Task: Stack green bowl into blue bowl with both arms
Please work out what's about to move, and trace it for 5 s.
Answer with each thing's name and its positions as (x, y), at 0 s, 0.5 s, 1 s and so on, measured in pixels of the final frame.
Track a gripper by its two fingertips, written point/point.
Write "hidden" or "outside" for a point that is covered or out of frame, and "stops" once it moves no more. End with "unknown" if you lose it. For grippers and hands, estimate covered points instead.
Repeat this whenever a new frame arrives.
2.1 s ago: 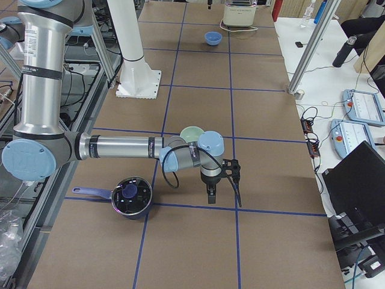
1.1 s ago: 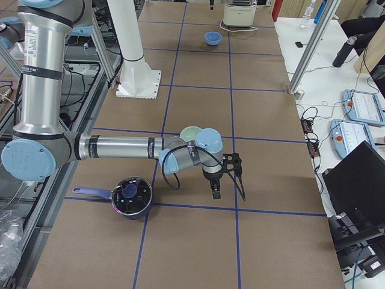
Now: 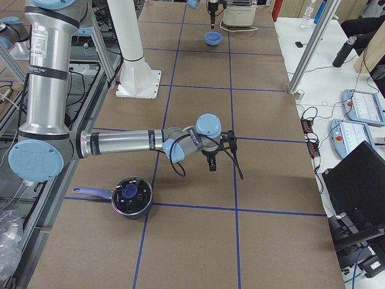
robot's left gripper: (211, 25)/(211, 29) (211, 28)/(211, 31) (212, 29)/(212, 32) (212, 31)/(212, 34) (212, 33)/(212, 36) (212, 35)/(213, 37) (213, 36)/(213, 36) stops
robot's right gripper: (207, 145)/(210, 163) (200, 139)/(203, 157) (196, 138)/(199, 153) (194, 136)/(196, 150) (192, 138)/(195, 151) (191, 138)/(194, 151) (191, 138)/(194, 151) (191, 139)/(194, 152) (190, 140)/(194, 153) (190, 142)/(193, 153) (190, 143)/(192, 148)

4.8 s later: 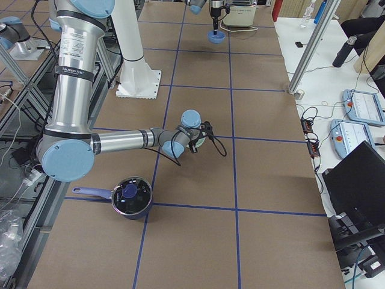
green bowl: (194, 138) (194, 137) (194, 135) (198, 132) (201, 128) (209, 116) (217, 103) (218, 92) (219, 84) (218, 79) (216, 75)
blue bowl: (216, 37) (216, 37) (216, 37) (217, 36) (217, 36) (217, 43) (218, 51) (212, 62) hidden hidden hidden
robot's left gripper: (213, 34)/(213, 34) (214, 34)/(214, 34) (213, 34)/(214, 34) (213, 34)/(214, 34) (214, 33)/(214, 34) (214, 34)/(214, 34) (213, 47)/(213, 47) (207, 59)/(207, 59) (206, 67)/(206, 67) (207, 72)/(208, 73) (208, 75)/(209, 76)
robot's right gripper: (190, 144)/(192, 149) (191, 144)/(192, 147) (192, 145)/(193, 147) (193, 145)/(193, 145) (199, 139)/(199, 140) (208, 128)/(208, 129) (215, 113)/(215, 114) (216, 100)/(216, 101) (217, 90)/(217, 91) (215, 86)/(215, 87) (212, 81)/(212, 82)

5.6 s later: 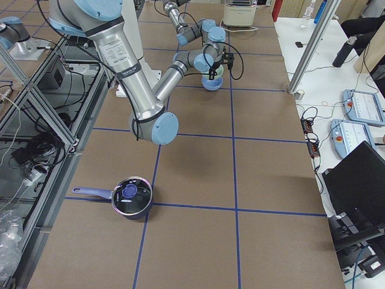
green bowl: (214, 71) (214, 71) (214, 71) (213, 71) (211, 74) (210, 76) (211, 76) (212, 80) stops
robot's left gripper: (208, 75)/(209, 77) (210, 70)/(212, 73) (214, 61)/(216, 65) (215, 56)/(217, 59) (215, 55)/(217, 58) (215, 55)/(217, 58) (215, 55)/(217, 58) (215, 55)/(217, 58) (215, 55)/(217, 58) (215, 53)/(217, 56) (214, 43)/(215, 47)
robot's right gripper: (211, 78)/(211, 79) (211, 79)/(210, 80) (211, 79)/(211, 80) (213, 78)/(213, 78) (211, 80)/(211, 81) (210, 82)/(210, 82) (210, 82)/(210, 83) (211, 82)/(211, 83) (211, 79)/(212, 86) (217, 78)/(218, 89) (225, 83)/(226, 95)

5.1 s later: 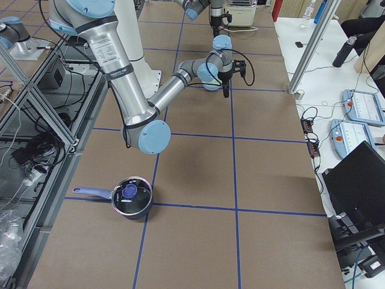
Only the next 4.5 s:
robot's left gripper: (214, 41)/(215, 44) (215, 26)/(214, 30) (211, 17)/(209, 21) (206, 12)/(205, 17) (204, 11)/(203, 16) (202, 9)/(201, 13) (204, 4)/(204, 9) outside stops
robot's right gripper: (226, 84)/(227, 97) (227, 97)/(228, 111) (215, 122)/(214, 137) (205, 146)/(205, 162) (199, 165)/(199, 184) (194, 171)/(193, 190) stops

